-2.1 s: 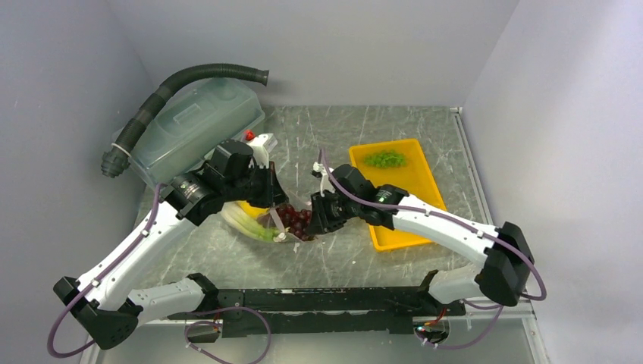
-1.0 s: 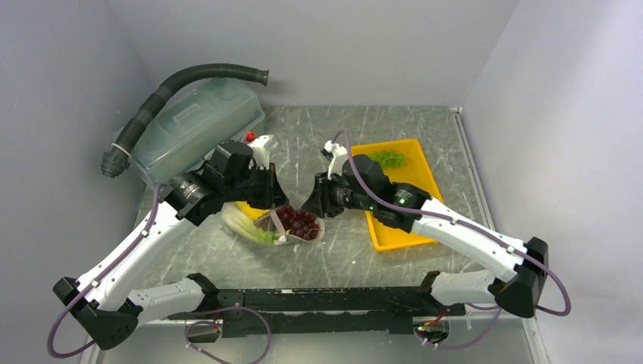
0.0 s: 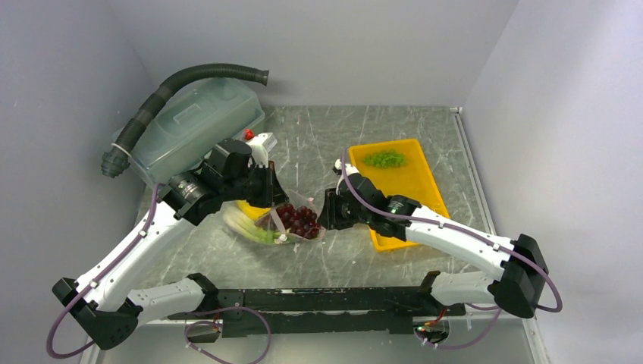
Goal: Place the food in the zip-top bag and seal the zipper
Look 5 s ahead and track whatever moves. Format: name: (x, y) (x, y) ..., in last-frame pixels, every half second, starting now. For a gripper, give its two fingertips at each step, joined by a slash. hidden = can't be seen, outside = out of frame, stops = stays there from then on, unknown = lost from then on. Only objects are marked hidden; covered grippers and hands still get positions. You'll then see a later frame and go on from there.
dark red grape bunch: (296, 221) (290, 221) (283, 220) (276, 219) (270, 215) (263, 211) (266, 215) (266, 217) stops
yellow banana: (255, 208) (260, 208) (265, 208) (270, 208) (265, 203) (260, 198) (264, 202) stops
pale green celery stalk: (251, 226) (260, 229) (270, 232) (279, 235) (273, 233) (266, 230) (263, 232) (261, 233) stops
robot's left gripper: (288, 199)/(288, 199) (288, 199)/(288, 199) (287, 196)/(287, 196) (279, 190)/(279, 190) (279, 191)/(279, 191) (271, 176)/(271, 176) (275, 189)/(275, 189) (283, 194)/(283, 194) (281, 195)/(281, 195) stops
robot's right gripper: (319, 220)/(326, 219) (324, 214)/(324, 214) (318, 178)/(318, 178) (319, 187)/(319, 187) (322, 188)/(322, 188) (311, 189)/(312, 189) (309, 190)/(309, 190) (317, 194)/(328, 191) (346, 157)/(366, 155) (375, 141)/(398, 146) (380, 141)/(400, 152)

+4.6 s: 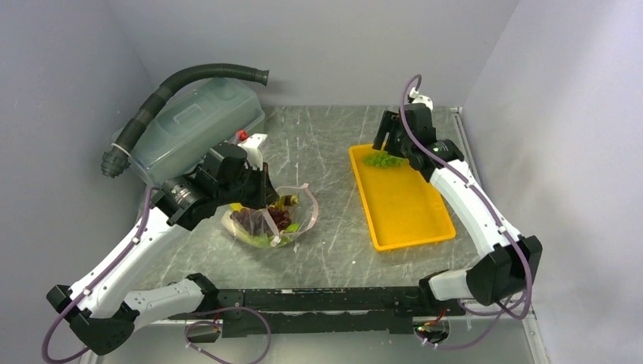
green grape bunch: (385, 159) (385, 159) (385, 159) (385, 159) (386, 159) (387, 165) (389, 162) (373, 163) (347, 180) (321, 203) (304, 211)
robot's right gripper: (376, 140)/(399, 146) (380, 143)/(399, 155) (380, 155)/(397, 167) (379, 149)/(395, 161) (383, 154)/(392, 160) (392, 164)/(392, 164) (397, 159)/(397, 159) (373, 158)/(374, 158) (346, 179)/(346, 179) (320, 210)/(320, 210) (303, 216)/(303, 216)

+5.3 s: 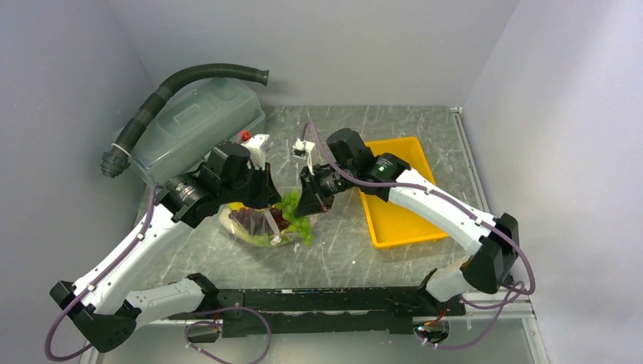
clear zip-top bag: (269, 217) (269, 217) (268, 217) (266, 215) (261, 213) (261, 211) (270, 207) (278, 207) stops
green grape bunch: (295, 214) (290, 216) (285, 215) (280, 214) (273, 214) (272, 210) (279, 204) (284, 202) (287, 204) stops
pale green celery stalk: (257, 235) (257, 235) (256, 235) (256, 233) (252, 230) (254, 228) (267, 224) (275, 225) (275, 229) stops
robot's right gripper: (295, 214)/(296, 213) (290, 213)/(290, 213) (281, 207)/(281, 207) (272, 201)/(273, 201) (266, 198)/(267, 198) (262, 197)/(266, 198) (267, 192)/(280, 193) (279, 194)/(293, 192) (293, 193)/(310, 190) (316, 202)/(331, 200) (313, 219)/(327, 219)

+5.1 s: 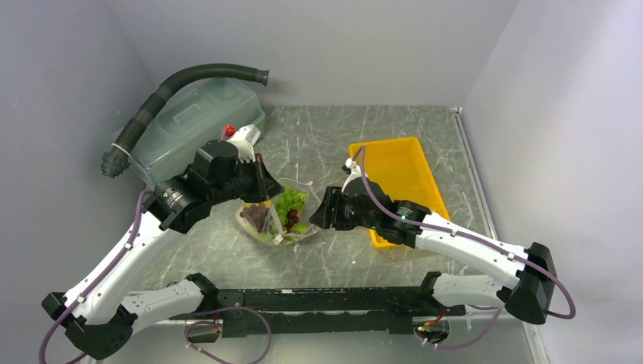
clear zip-top bag: (280, 211) (284, 205) (283, 201) (280, 196) (279, 193) (281, 196) (281, 200) (274, 202) (272, 191) (261, 192) (252, 196)
green grape bunch: (289, 205) (287, 200) (282, 195) (275, 191) (271, 188) (275, 193) (278, 197) (273, 198) (269, 188) (261, 188) (253, 191)
dark red grape bunch: (270, 215) (279, 214) (280, 213) (279, 212) (278, 213) (278, 220) (274, 228) (265, 228) (261, 218) (255, 219) (247, 224)
yellow banana: (272, 204) (280, 202) (283, 200) (285, 198) (286, 196) (286, 198) (284, 201) (272, 204) (269, 193) (255, 196) (245, 200)
pale green celery stalk: (274, 230) (283, 224) (285, 221) (286, 217) (287, 215) (288, 218) (289, 223) (285, 225) (283, 214) (276, 214) (268, 216)
robot's left gripper: (283, 188)/(283, 188) (281, 187)/(281, 187) (272, 185)/(272, 185) (279, 191)/(279, 191) (264, 178)/(264, 178) (267, 182)/(267, 182) (270, 184)/(270, 184) (263, 177)/(263, 177) (256, 167)/(256, 167) (247, 163)/(247, 163) (234, 168)/(234, 168)
robot's right gripper: (311, 218)/(324, 219) (308, 206)/(308, 206) (300, 174)/(300, 174) (290, 172)/(290, 172) (275, 177)/(275, 177) (288, 174)/(288, 174) (286, 176)/(290, 173) (283, 173)/(298, 162) (312, 183)/(328, 170) (306, 203)/(319, 187) (279, 212)/(292, 189)

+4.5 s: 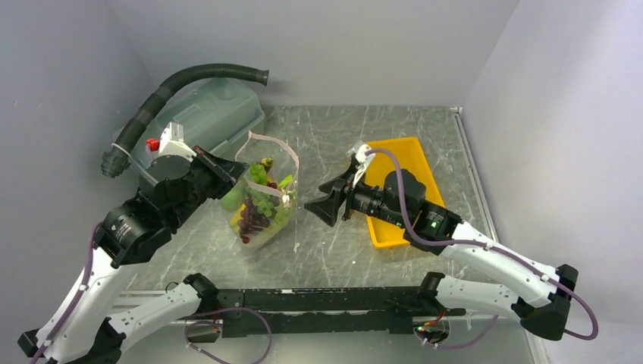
clear zip-top bag: (260, 192) (251, 196) (244, 199) (242, 199) (243, 198) (263, 212) (280, 232) (287, 247) (294, 259) (295, 262) (297, 264)
green grape bunch: (260, 188) (252, 191) (246, 193) (244, 193) (245, 193) (257, 205) (272, 229) (281, 245) (285, 255) stops
dark red grape bunch: (254, 219) (246, 224) (240, 227) (239, 228) (241, 226) (268, 240) (293, 254) (305, 266) (313, 275) stops
yellow banana: (253, 196) (244, 200) (238, 203) (234, 204) (236, 204) (257, 215) (279, 232) (286, 247) (290, 258) (291, 261) (292, 263)
pale green celery stalk: (275, 214) (267, 217) (261, 218) (258, 217) (261, 217) (286, 231) (310, 246) (322, 257) (330, 266) stops
robot's left gripper: (246, 163)/(246, 163) (234, 168)/(234, 168) (230, 170)/(230, 170) (230, 169)/(230, 169) (229, 169)/(229, 169) (222, 173)/(226, 165) (231, 161)/(245, 153) (280, 168)/(291, 175) (289, 203)/(292, 213) (291, 215)/(293, 232) (292, 225)/(291, 241)
robot's right gripper: (305, 204)/(318, 187) (278, 213)/(291, 189) (262, 218)/(277, 194) (256, 211)/(274, 191) (262, 199)/(263, 198) (277, 202)/(278, 201) (291, 220)/(291, 219) (300, 234)/(300, 233) (306, 239)/(306, 238) (304, 243)/(304, 241) (301, 243)/(301, 242)

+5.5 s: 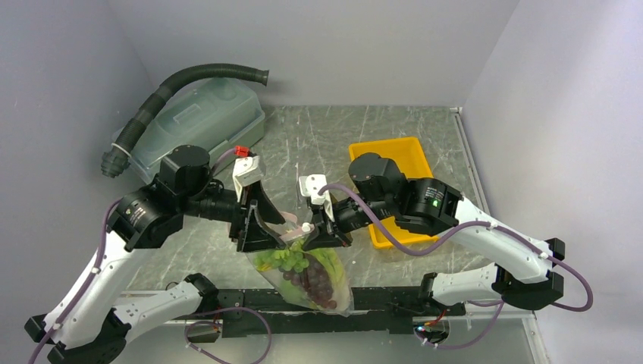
clear zip-top bag: (299, 266) (300, 281) (299, 281) (298, 274) (303, 271) (305, 269) (305, 266) (304, 263) (302, 261) stops
green grape bunch: (284, 259) (289, 275) (289, 275) (287, 270) (289, 267) (290, 264) (288, 258) (286, 252) (285, 251) (285, 254) (286, 257)
dark red grape bunch: (312, 283) (321, 296) (321, 296) (318, 291) (320, 287) (320, 284) (316, 280) (313, 276) (313, 274) (316, 274) (318, 274)
yellow banana: (292, 265) (296, 279) (296, 279) (294, 274) (296, 271) (298, 269) (297, 265) stops
pale green celery stalk: (333, 272) (340, 284) (339, 284) (339, 279) (341, 276) (340, 274) (336, 269) (332, 264) (329, 261) stops
robot's left gripper: (285, 221)/(286, 244) (292, 205)/(292, 236) (309, 212)/(292, 245) (313, 224)/(296, 248) (305, 237)/(296, 250) (300, 238)/(294, 250) (300, 238)/(298, 245) (301, 232)/(301, 232) (298, 229)/(298, 229) stops
robot's right gripper: (302, 245)/(302, 244) (308, 262)/(308, 261) (309, 264)/(308, 263) (307, 257)/(306, 256) (307, 253)/(307, 252) (307, 249)/(307, 248) (307, 247)/(307, 246) (310, 248)/(310, 239) (311, 240)/(312, 220) (306, 237)/(308, 223) (304, 235)/(304, 235)

